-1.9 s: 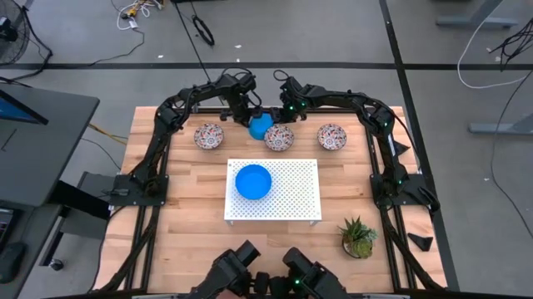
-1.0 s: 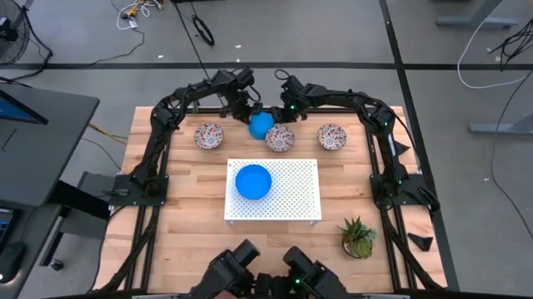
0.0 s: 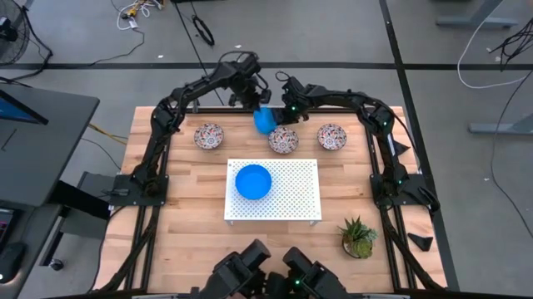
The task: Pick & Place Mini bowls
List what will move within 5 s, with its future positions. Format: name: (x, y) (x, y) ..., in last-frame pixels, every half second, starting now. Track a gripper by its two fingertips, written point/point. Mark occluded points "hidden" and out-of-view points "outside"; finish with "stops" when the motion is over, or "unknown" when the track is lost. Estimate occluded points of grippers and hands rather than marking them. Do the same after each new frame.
blue bowl: (266, 120) (255, 131) (255, 132) (255, 133) (255, 133) (255, 133) (255, 133) (255, 132) (256, 130) (249, 132) (242, 133)
robot's left gripper: (262, 114)/(262, 114) (265, 114)/(265, 114) (260, 112)/(261, 112) (246, 115)/(254, 117) (242, 117)/(251, 121) (238, 120)/(246, 123) (239, 123)/(247, 127) (242, 125)/(248, 128) (245, 125)/(245, 126) (245, 119)/(245, 119) (236, 119)/(236, 119)
robot's right gripper: (274, 124)/(279, 124) (269, 123)/(273, 123) (272, 120)/(276, 120) (274, 121)/(278, 120) (274, 121)/(278, 120) (274, 121)/(278, 120) (274, 121)/(278, 120) (274, 121)/(278, 120) (277, 116)/(280, 114) (281, 103)/(284, 99) (291, 103)/(294, 98)

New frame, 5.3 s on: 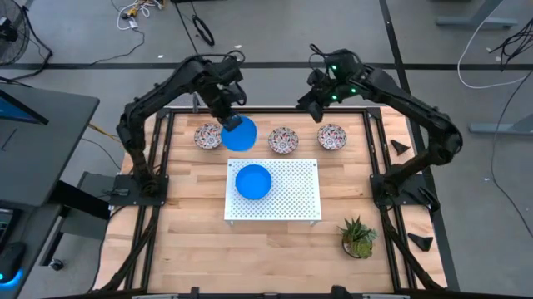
blue bowl: (238, 134) (242, 147) (246, 161) (249, 169) (251, 173) (253, 177) (254, 180) stops
robot's left gripper: (231, 125)/(231, 125) (234, 146)/(234, 147) (235, 156)/(235, 156) (238, 162)/(238, 162) (238, 163)/(238, 163) (240, 170)/(240, 170) (239, 173)/(242, 174) (238, 165)/(249, 168) (244, 167)/(254, 170) (248, 165)/(258, 168) (249, 153)/(257, 158)
robot's right gripper: (296, 108)/(298, 103) (304, 116)/(305, 110) (304, 126)/(304, 120) (304, 127)/(304, 121) (305, 129)/(304, 122) (306, 130)/(306, 124) (308, 132)/(307, 125) (308, 132)/(307, 125) (308, 133)/(307, 126) (308, 133)/(307, 126) (312, 137)/(312, 128)

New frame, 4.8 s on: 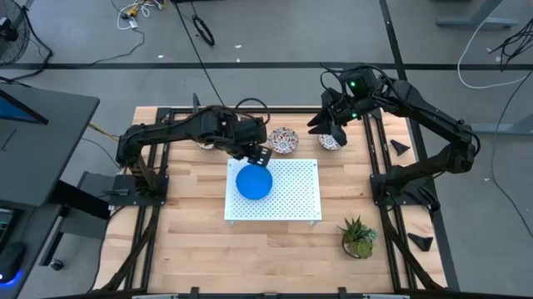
robot's left gripper: (248, 154)/(258, 157) (244, 157)/(249, 166) (232, 154)/(234, 164) (213, 127)/(218, 135) (198, 109)/(206, 113) (205, 104)/(213, 108) (211, 125)/(219, 129) (215, 137)/(222, 140) (213, 147)/(220, 151) (214, 148)/(217, 149) (218, 142)/(218, 142)
robot's right gripper: (308, 133)/(308, 126) (319, 140)/(320, 126) (318, 140)/(321, 126) (318, 139)/(321, 126) (316, 137)/(318, 123) stops

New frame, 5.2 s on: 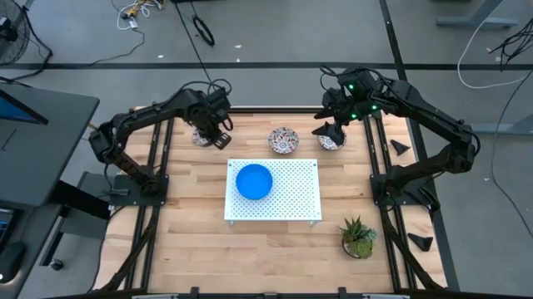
floral patterned bowl: (207, 132) (214, 134) (221, 135) (234, 144) (249, 156) (265, 166) (277, 174) (275, 181) (272, 188) (273, 184) (277, 174)
robot's left gripper: (215, 141)/(216, 141) (210, 139)/(210, 139) (218, 149)/(218, 150) (220, 154)/(219, 155) (238, 163)/(237, 164) (251, 177)/(251, 178) (263, 183)/(263, 184) (257, 191)/(257, 191) (255, 197)/(254, 198) (259, 195)/(254, 198) (270, 185)/(260, 193)
robot's right gripper: (312, 134)/(314, 119) (312, 133)/(314, 118) (315, 142)/(315, 127) (316, 159)/(310, 142) (314, 169)/(304, 151) (307, 176)/(295, 156) (299, 191)/(285, 173) (294, 189)/(285, 179) (288, 192)/(285, 189) (287, 191)/(285, 189) (288, 186)/(288, 185)

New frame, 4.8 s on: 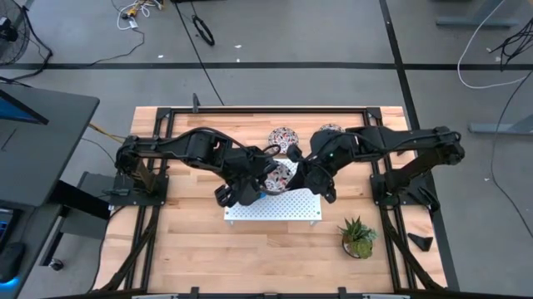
floral patterned bowl: (275, 178) (281, 167) (282, 166) (285, 169) (293, 164) (303, 162) (296, 174) (295, 178) (294, 183) stops
robot's left gripper: (265, 190)/(256, 196) (280, 175)/(271, 185) (284, 169)/(276, 181) (283, 168)/(274, 187) (261, 164)/(259, 186) (246, 137)/(253, 157) (245, 131)/(254, 150) stops
robot's right gripper: (287, 188)/(287, 188) (290, 178)/(290, 178) (294, 180)/(294, 180) (297, 182)/(297, 182) (305, 178)/(305, 177) (315, 175)/(315, 175) (308, 189)/(308, 188) (302, 193)/(302, 193) (302, 198)/(301, 197) (303, 207)/(300, 199) (304, 203)/(301, 193)

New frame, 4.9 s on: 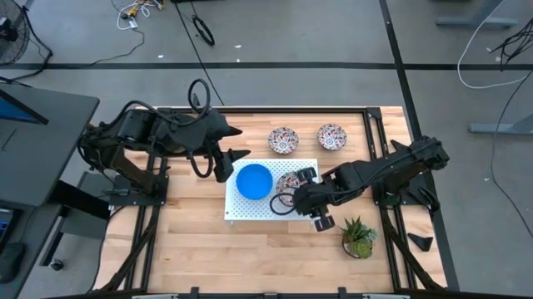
robot's left gripper: (243, 132)/(250, 151) (240, 136)/(247, 155) (204, 134)/(210, 155) (201, 147)/(201, 168) (208, 152)/(209, 170) (200, 157)/(201, 173) (203, 163)/(204, 177) (207, 171)/(207, 185) (208, 172)/(206, 187) (206, 174)/(205, 189) (208, 169)/(207, 185)
robot's right gripper: (304, 208)/(301, 198) (305, 199)/(302, 189) (314, 206)/(310, 196) (308, 200)/(305, 190) (289, 204)/(287, 192) (271, 205)/(269, 193) (266, 199)/(265, 187) (265, 193)/(265, 181) stops

